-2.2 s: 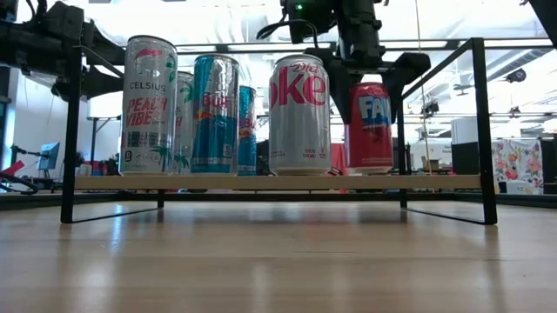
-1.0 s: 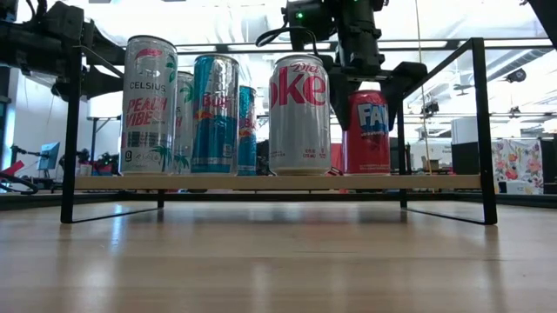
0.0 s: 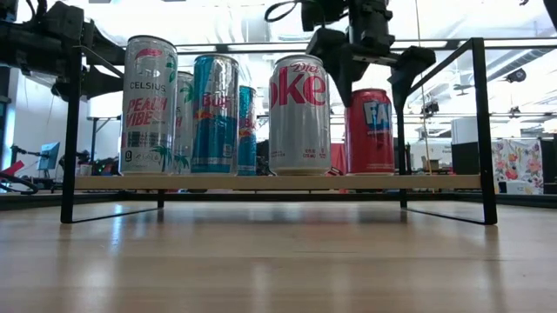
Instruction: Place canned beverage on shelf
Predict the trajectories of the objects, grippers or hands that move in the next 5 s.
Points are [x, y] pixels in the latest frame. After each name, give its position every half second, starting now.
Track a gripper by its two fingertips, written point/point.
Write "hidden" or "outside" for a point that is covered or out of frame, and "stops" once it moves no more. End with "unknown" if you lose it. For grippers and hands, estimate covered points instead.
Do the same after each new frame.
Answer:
robot's right gripper: [350, 93]/[396, 103] [398, 44]/[440, 61] outside outside outside outside outside outside outside outside outside

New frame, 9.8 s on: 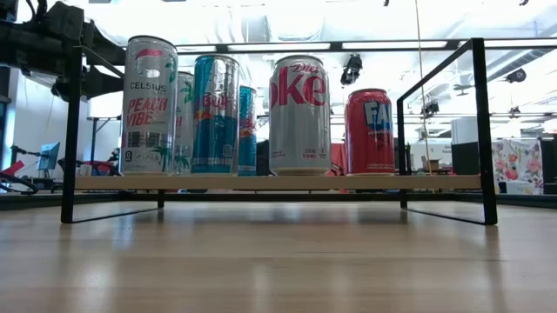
robot's right gripper: outside outside outside outside outside outside outside outside outside outside outside/[540, 17]

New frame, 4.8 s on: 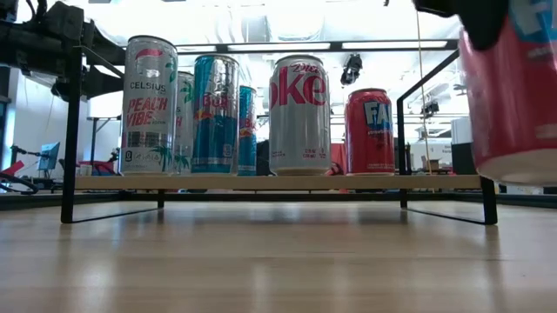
red Fanta can: [519, 90] [468, 93] [416, 96] [386, 99] [389, 104] [391, 109] [393, 111] stops
robot's right gripper: outside outside/[475, 11] [373, 47]/[423, 56] [374, 64]/[421, 69] [371, 63]/[419, 69] [367, 77]/[416, 81] [367, 78]/[415, 82] [365, 83]/[418, 86] [362, 83]/[423, 85] [381, 39]/[445, 47] outside

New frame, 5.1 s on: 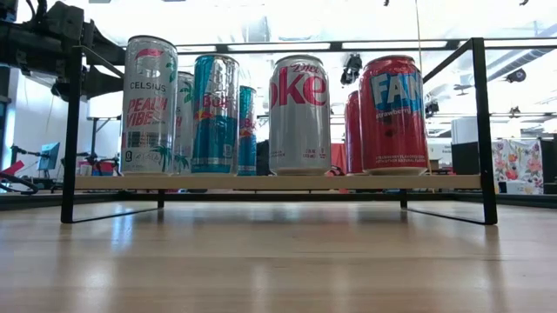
robot's left gripper: [134, 85]/[140, 64] [133, 85]/[140, 64] [134, 85]/[140, 64] [134, 85]/[140, 64] [133, 85]/[140, 64] [134, 85]/[140, 64] [134, 85]/[140, 64] [134, 85]/[140, 64] [134, 85]/[140, 64] [133, 85]/[140, 64] [135, 105]/[142, 89]
robot's right gripper: outside outside outside/[474, 25] outside/[472, 52] [472, 42]/[476, 89] [472, 95]/[480, 132] [465, 125]/[481, 155] [461, 140]/[482, 163] [455, 132]/[482, 160] stops

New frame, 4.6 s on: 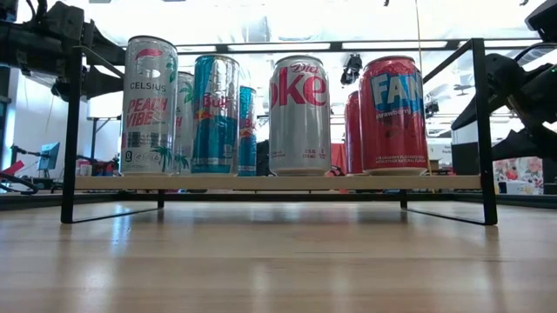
robot's left gripper: [134, 85]/[140, 64] [136, 109]/[142, 94] stops

